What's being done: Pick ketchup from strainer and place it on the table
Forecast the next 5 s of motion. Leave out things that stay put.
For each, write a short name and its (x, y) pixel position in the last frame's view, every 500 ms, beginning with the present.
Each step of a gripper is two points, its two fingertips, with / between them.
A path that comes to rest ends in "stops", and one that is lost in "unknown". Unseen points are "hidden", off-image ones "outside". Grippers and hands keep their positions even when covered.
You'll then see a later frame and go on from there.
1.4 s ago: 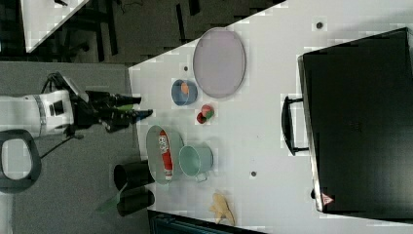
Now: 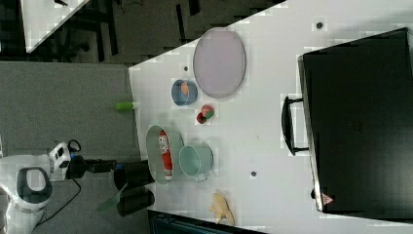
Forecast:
red ketchup bottle: (165, 153) (165, 153) (165, 153) (165, 153) (164, 153) (163, 153) (142, 144) (142, 135) (195, 126) (228, 126) (244, 135)
black robot gripper: (117, 162)/(124, 167) (139, 162)/(146, 165) (160, 161)/(166, 163) (162, 159)/(168, 161) (164, 156)/(170, 158) (165, 153)/(171, 155) (144, 144)/(151, 147) (143, 135)/(151, 140) (193, 125)/(202, 136) (212, 118)/(222, 134) (201, 116)/(215, 134)

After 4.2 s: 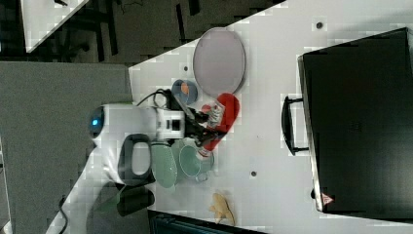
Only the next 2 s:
red ketchup bottle: (220, 122) (236, 130) (251, 139) (258, 144) (259, 145)
black robot gripper: (217, 120)/(226, 134) (207, 117)/(219, 134) (196, 115)/(211, 134) (171, 112)/(187, 133) (137, 108)/(152, 131)

